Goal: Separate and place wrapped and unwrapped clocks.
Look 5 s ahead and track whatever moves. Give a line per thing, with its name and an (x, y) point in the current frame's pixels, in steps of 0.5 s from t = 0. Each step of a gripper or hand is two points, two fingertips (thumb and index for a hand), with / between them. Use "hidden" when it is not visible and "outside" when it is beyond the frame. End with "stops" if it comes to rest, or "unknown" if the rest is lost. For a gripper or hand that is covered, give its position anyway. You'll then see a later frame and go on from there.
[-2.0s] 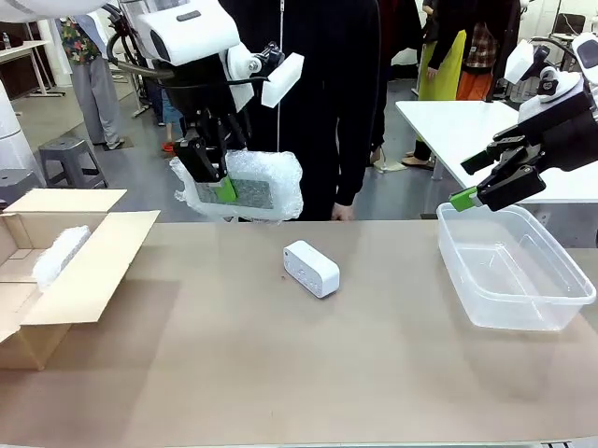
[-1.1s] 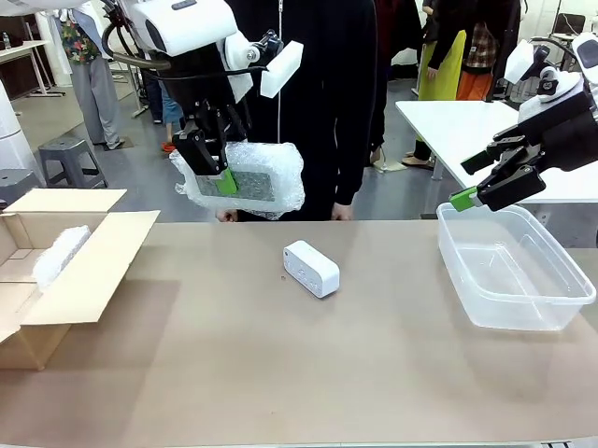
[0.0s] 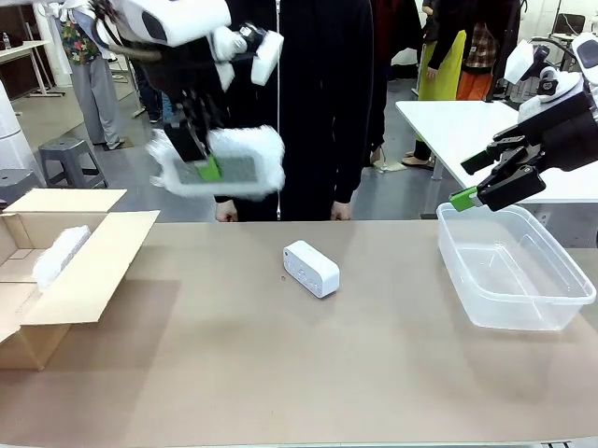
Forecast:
bubble-wrapped clock: (220, 162) (102, 134) (30, 165) (6, 183) (7, 192) (4, 192) (5, 202) (7, 221) (5, 235) (3, 250) (5, 259)
robot's left gripper: (212, 175)/(219, 155) (101, 139)/(88, 128) (37, 174)/(11, 170) (2, 195)/outside (7, 203)/outside (4, 202)/outside (10, 210)/outside (30, 225)/(4, 225) (17, 238)/outside (13, 243)/outside (16, 244)/outside

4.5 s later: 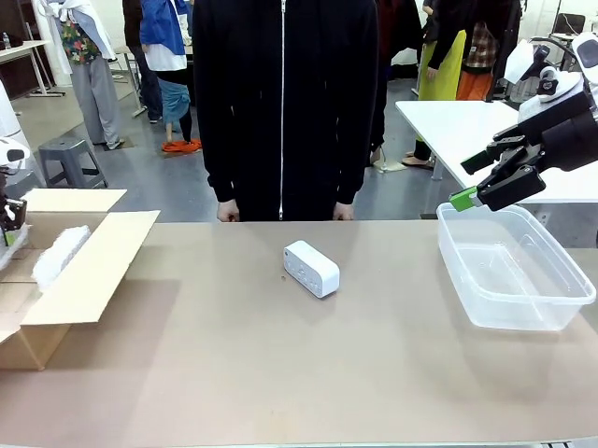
bubble-wrapped clock: (3, 250) (5, 259) (7, 269) stops
robot's left gripper: (13, 243)/outside (16, 244)/outside (17, 244)/outside outside outside outside outside outside outside outside (35, 170)/(3, 161)

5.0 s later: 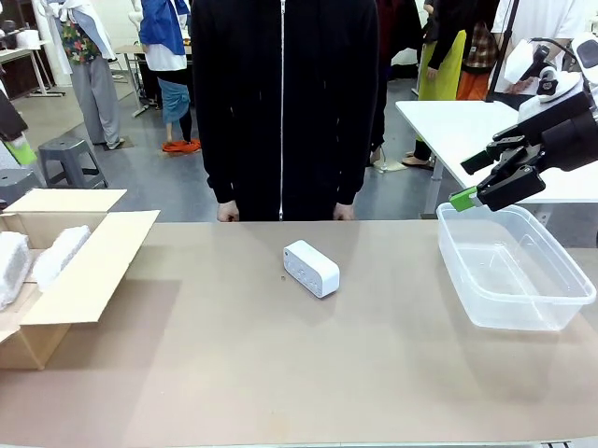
hand on the right: (335, 219)/(340, 223) (334, 219)/(340, 223) (332, 218)/(338, 222) (331, 191)/(338, 196) (329, 109)/(339, 125) (314, 181)/(318, 199) (316, 187)/(321, 206) (314, 185)/(320, 205) (312, 184)/(320, 205) stops
robot's left gripper: (35, 170)/(3, 161) (66, 251)/(69, 235) (84, 194)/(79, 186) (104, 177)/(93, 166) (105, 188)/(93, 174) stops
robot's right gripper: (464, 172)/(453, 204) (464, 172)/(453, 204) (465, 172)/(453, 204) (465, 172)/(453, 204) (465, 172)/(453, 204) (465, 172)/(453, 204) (465, 172)/(453, 204) (465, 172)/(453, 204) (465, 172)/(453, 204) (396, 153)/(377, 172) (336, 187)/(309, 197)

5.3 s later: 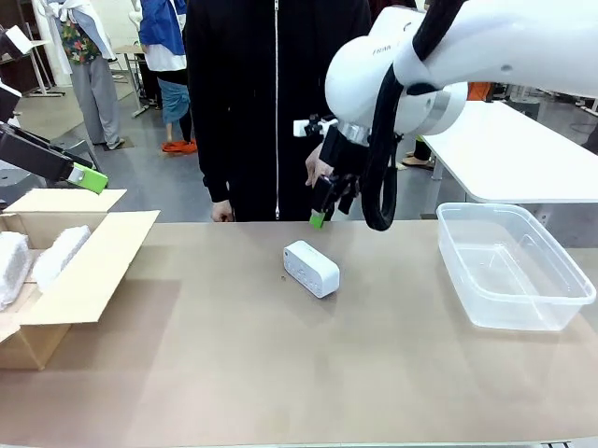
white unwrapped clock: (311, 269) (311, 269) (311, 269) (311, 269) (311, 269) (311, 269) (312, 269) (313, 268) (313, 268) (314, 268) (325, 251)
hand on the right: (306, 184)/(316, 205) (306, 184)/(315, 206) (305, 185)/(314, 206) (305, 185)/(313, 206) outside outside outside outside outside (340, 211)/(346, 217) outside
robot's right gripper: (342, 213)/(314, 226) (342, 219)/(315, 231) (337, 215)/(313, 233) (330, 223)/(307, 241) (322, 236)/(297, 253) (325, 248)/(300, 265) (324, 253)/(299, 270) (321, 262)/(303, 275) (320, 263)/(303, 275) (319, 266)/(305, 275) (324, 255)/(310, 264)

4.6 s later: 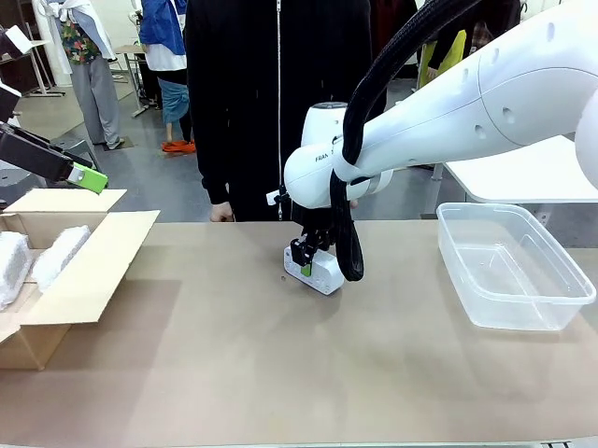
white unwrapped clock: (314, 268) (328, 247) (341, 225) (352, 199) (362, 171) (371, 149) (376, 146) (382, 144) (396, 150) (448, 189) (475, 214)
hand on the right: (340, 211)/(346, 217) outside outside outside outside (331, 218)/(336, 222) stops
robot's right gripper: (319, 266)/(306, 276) (329, 247)/(315, 255) (348, 221)/(334, 227) (353, 212)/(339, 218) (377, 160)/(362, 168) (376, 149)/(360, 158) (376, 149)/(359, 159) (376, 149)/(359, 159) (413, 139)/(394, 146) (480, 184)/(460, 184) (474, 235)/(454, 233)

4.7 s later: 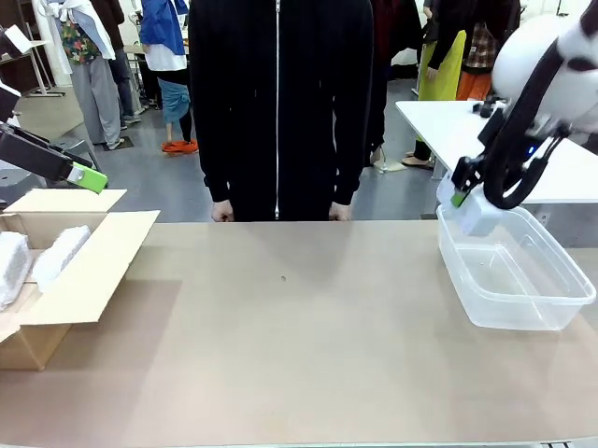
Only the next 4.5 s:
white unwrapped clock: (469, 204) (478, 220) (488, 236) (489, 250) (491, 263) stops
robot's right gripper: (474, 210)/(454, 208) (484, 228)/(464, 226) (492, 238)/(471, 235) (498, 258)/(477, 255) (509, 259)/(478, 255) (515, 250)/(476, 245) (540, 211)/(496, 208) (549, 186)/(500, 183) stops

